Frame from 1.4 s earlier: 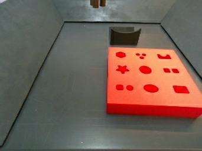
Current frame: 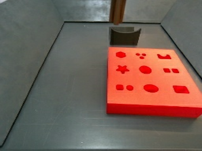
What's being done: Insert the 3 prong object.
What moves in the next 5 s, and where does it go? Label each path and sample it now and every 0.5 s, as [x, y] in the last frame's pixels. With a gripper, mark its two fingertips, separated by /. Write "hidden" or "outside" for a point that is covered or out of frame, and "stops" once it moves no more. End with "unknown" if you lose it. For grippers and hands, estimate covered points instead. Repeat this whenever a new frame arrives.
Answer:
brown three-prong peg: [118, 7] [126, 4] [134, 6] [142, 13] [150, 20] [155, 25] [157, 29] [158, 32] [154, 35] [150, 37] [147, 40]
robot gripper: outside outside outside outside [148, 22]/[163, 20] [149, 24]/[165, 22] [152, 28]/[166, 25] [153, 31]/[167, 28] [149, 34]/[163, 31] [145, 36]/[159, 35] [141, 38]/[156, 38]

